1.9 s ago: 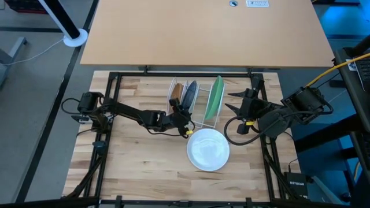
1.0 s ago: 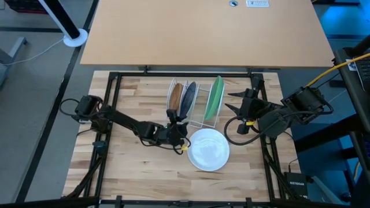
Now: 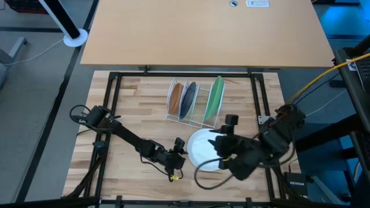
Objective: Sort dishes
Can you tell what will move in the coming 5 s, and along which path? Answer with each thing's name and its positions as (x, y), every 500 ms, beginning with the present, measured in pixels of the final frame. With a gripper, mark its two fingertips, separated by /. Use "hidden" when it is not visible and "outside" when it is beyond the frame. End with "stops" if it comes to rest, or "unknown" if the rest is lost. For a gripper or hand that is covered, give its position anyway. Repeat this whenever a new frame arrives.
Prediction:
white plate: (208, 150) (209, 149) (209, 149) (209, 149) (208, 151) (204, 154) (200, 156) (200, 159) (197, 154) (195, 153) (193, 148)
robot's left gripper: (188, 154)/(186, 159) (192, 148)/(190, 153) (191, 150)/(189, 155) (191, 151)/(189, 156) (191, 152)/(189, 156) (188, 154)/(185, 158) (187, 157)/(183, 161) (184, 164)/(184, 165) (185, 167)/(185, 167) (185, 166)/(185, 166) (185, 162)/(185, 162)
robot's right gripper: (208, 139)/(209, 131) (218, 132)/(221, 125) (227, 131)/(231, 127) (228, 137)/(232, 133) (225, 139)/(229, 136) (222, 143)/(225, 140) (217, 145)/(220, 142) (216, 146)/(219, 143) (216, 146)/(219, 142) (219, 141)/(221, 137) (222, 137)/(225, 133)

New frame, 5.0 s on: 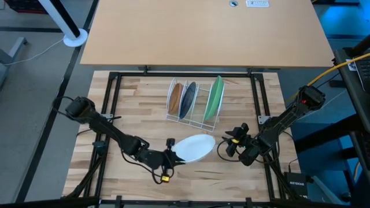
white plate: (193, 148) (192, 128) (194, 112) (196, 104) (198, 98) stops
brown wooden plate: (175, 98) (175, 98) (175, 95) (173, 93) stops
dark blue plate: (187, 100) (187, 100) (187, 97) (186, 94) stops
robot's left gripper: (185, 162)/(185, 162) (185, 143)/(185, 143) (190, 124)/(190, 124) (193, 107)/(193, 107) (196, 101)/(196, 101) (196, 103)/(197, 104) (195, 101)/(198, 105) (187, 101)/(189, 106) (150, 94)/(152, 100) (134, 98)/(136, 103) (138, 103)/(139, 108)
robot's right gripper: (222, 137)/(225, 133) (222, 137)/(225, 133) (222, 137)/(225, 133) (222, 137)/(225, 133) (222, 137)/(225, 133) (223, 137)/(225, 132) (223, 138)/(226, 134) (224, 139)/(226, 134) (233, 118)/(236, 113) (240, 111)/(243, 106) (236, 118)/(238, 114)

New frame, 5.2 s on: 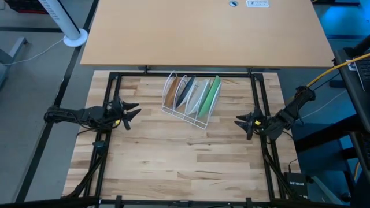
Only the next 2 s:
robot's right gripper: (235, 121)/(236, 117) (235, 121)/(236, 117) (234, 129)/(235, 125) (235, 135)/(235, 130) (234, 125)/(235, 120)

